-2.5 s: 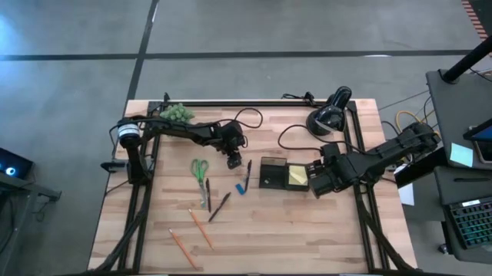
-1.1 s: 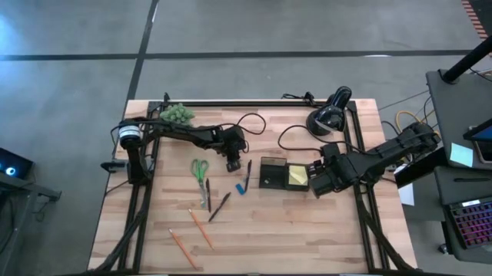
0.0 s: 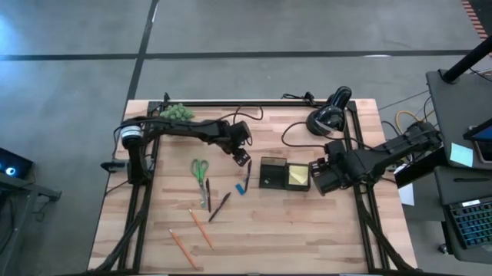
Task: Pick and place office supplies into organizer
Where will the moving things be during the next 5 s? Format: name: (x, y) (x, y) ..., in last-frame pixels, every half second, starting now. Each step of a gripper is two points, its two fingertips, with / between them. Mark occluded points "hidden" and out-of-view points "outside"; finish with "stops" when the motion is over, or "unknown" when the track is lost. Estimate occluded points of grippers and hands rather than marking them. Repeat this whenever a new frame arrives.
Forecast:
robot's left gripper: (237, 150)/(242, 156) (238, 150)/(242, 154) (236, 151)/(240, 156) (236, 153)/(241, 158) (238, 153)/(242, 157) (236, 156)/(239, 159) (239, 156)/(240, 157) (242, 154)/(243, 155) (254, 175)/(255, 177) (269, 177)/(270, 179) (270, 179)/(272, 183)

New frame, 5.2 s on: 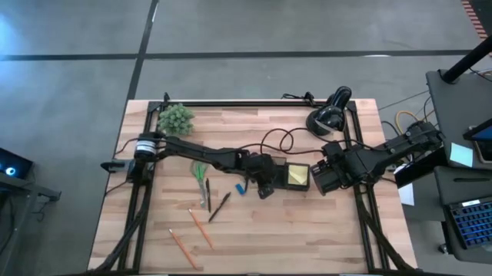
black pen: (248, 175) (248, 175) (248, 175) (248, 175) (248, 175) (247, 177) (246, 175) (246, 173) (249, 173) (253, 175) (261, 168)
robot's left gripper: (269, 176)/(273, 183) (236, 169)/(241, 172) (243, 172)/(248, 175) (247, 175)/(251, 177) (246, 177)/(250, 180) (248, 179)/(248, 180) (247, 175)/(247, 176) (242, 176)/(243, 176) (244, 179)/(245, 179) (251, 178)/(251, 178) (258, 171)/(259, 172)

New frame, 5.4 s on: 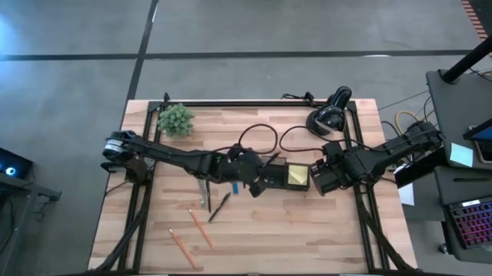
black pen: (268, 163) (274, 156) (276, 155) (273, 152) (273, 152) (273, 153) (272, 156) (271, 163) stops
robot's left gripper: (263, 166)/(264, 167) (270, 158)/(270, 159) (272, 157)/(272, 158) (270, 153)/(270, 153) (272, 155)/(272, 156) (273, 156)/(273, 157) (270, 153)/(273, 158) (263, 157)/(268, 167) (237, 163)/(244, 172) (199, 174)/(209, 179) (193, 163)/(204, 166)

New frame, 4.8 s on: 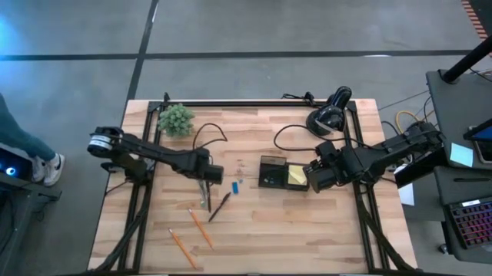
green-handled scissors: (201, 178) (200, 178) (200, 178) (199, 179) (198, 179) (197, 179) (213, 171) (249, 156) (259, 159) (273, 145) (274, 150)
robot's left gripper: (197, 168)/(207, 171) (194, 168)/(204, 170) (197, 166)/(206, 167) (193, 163)/(200, 164) (196, 166)/(203, 166) (197, 165)/(201, 165) (208, 155)/(211, 155) (254, 146)/(256, 149) (262, 147)/(264, 151) (272, 136)/(274, 140) (274, 142)/(277, 146)
robot's right gripper: (315, 161)/(325, 156) (314, 162)/(324, 156) (314, 160)/(324, 155) (314, 160)/(324, 155) (315, 161)/(324, 155) (315, 161)/(324, 155) (315, 161)/(324, 155) (315, 161)/(324, 155) (315, 163)/(324, 157) (320, 156)/(330, 151) (325, 151)/(336, 147)

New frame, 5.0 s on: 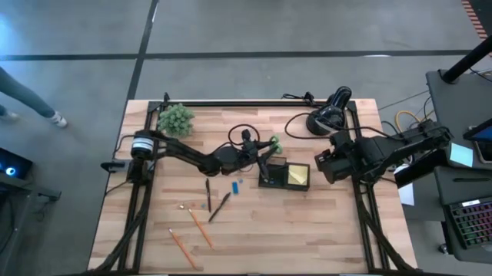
green-handled scissors: (274, 150) (278, 154) (281, 159) stops
black pen: (208, 195) (208, 195) (208, 195) (208, 195) (208, 195) (209, 195) (210, 195) (221, 187) (239, 173) (270, 152) (272, 155)
robot's left gripper: (274, 142)/(277, 146) (271, 146)/(277, 157) (234, 144)/(241, 155) (193, 182)/(201, 185) (201, 193)/(208, 195) (205, 194)/(213, 196) (207, 196)/(211, 197) (212, 193)/(212, 193) (243, 172)/(243, 173) (273, 148)/(273, 149) (272, 153)/(272, 153)

